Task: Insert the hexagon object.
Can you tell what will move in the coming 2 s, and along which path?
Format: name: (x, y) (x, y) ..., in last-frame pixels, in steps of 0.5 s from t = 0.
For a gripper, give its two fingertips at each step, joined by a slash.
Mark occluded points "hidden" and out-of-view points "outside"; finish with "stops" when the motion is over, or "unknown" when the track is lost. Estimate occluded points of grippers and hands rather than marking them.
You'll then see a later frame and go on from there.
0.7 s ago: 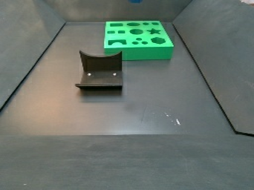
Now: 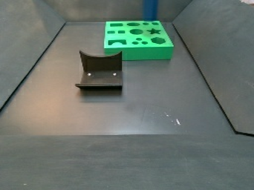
blue hexagonal peg: (150, 6) (158, 11) (161, 17) (158, 21) (158, 25)
robot gripper: outside outside (154, 4)/(174, 6) (150, 9)/(169, 12) (149, 16)/(167, 19)

